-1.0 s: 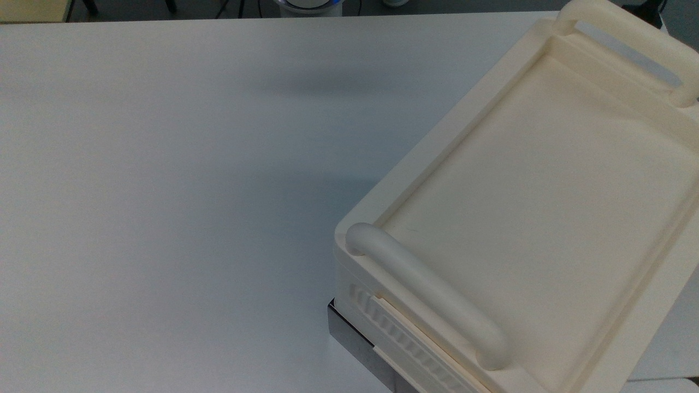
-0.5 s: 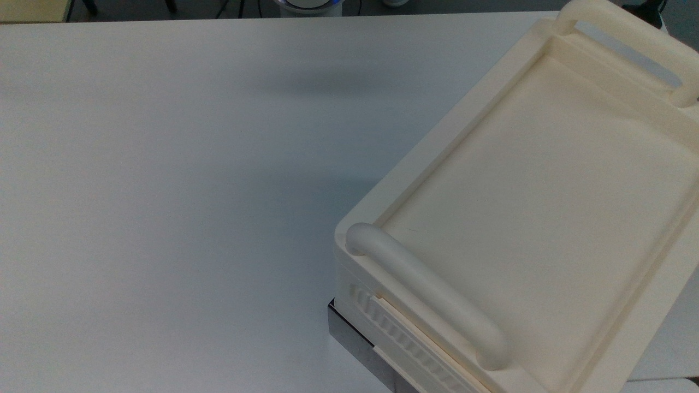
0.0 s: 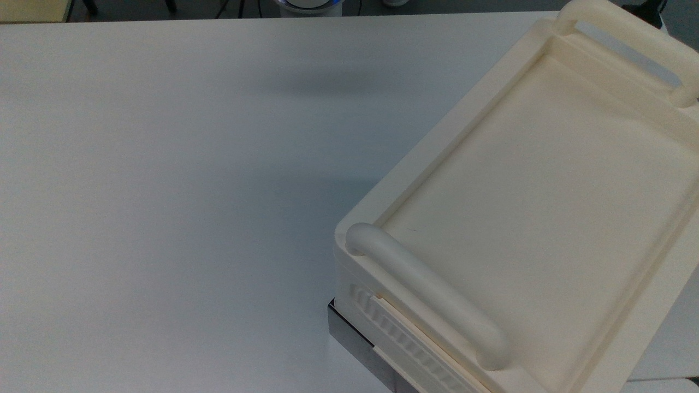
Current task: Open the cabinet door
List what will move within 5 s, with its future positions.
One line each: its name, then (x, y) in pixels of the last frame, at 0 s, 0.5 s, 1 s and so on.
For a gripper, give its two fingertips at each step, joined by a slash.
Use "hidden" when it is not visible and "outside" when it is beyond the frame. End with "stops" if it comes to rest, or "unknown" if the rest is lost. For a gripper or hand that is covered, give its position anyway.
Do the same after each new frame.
cream cabinet door with copper handle: hidden hidden hidden hidden hidden hidden hidden hidden hidden (417, 152) (387, 144)
gripper: (212, 20)/(269, 18) (218, 29)/(277, 17) (265, 32)/(316, 10) (363, 28)/(385, 13) (415, 72)/(435, 57) (446, 91)/(465, 76) (469, 93)/(488, 77) (485, 97)/(496, 88) (484, 95)/(492, 88) (452, 82)/(460, 75) (394, 67)/(402, 62)

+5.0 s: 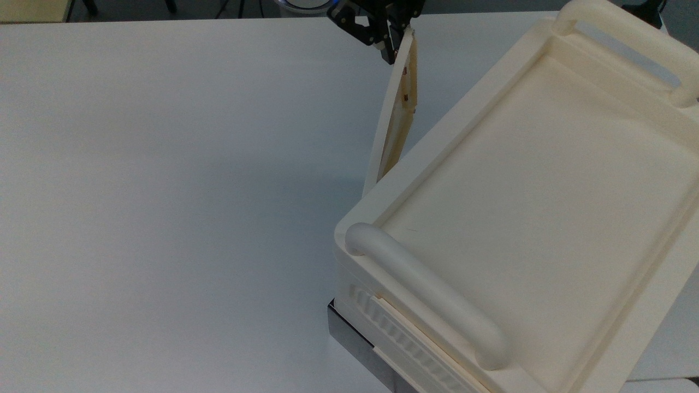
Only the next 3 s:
cream cabinet door with copper handle: (386, 144) (333, 148) (302, 160) (284, 169) stops
gripper: (391, 67)/(399, 61) (273, 86)/(306, 71) (192, 79)/(248, 61) (164, 30)/(218, 14) (207, 15)/(263, 9) (224, 23)/(281, 16) (224, 31)/(281, 22)

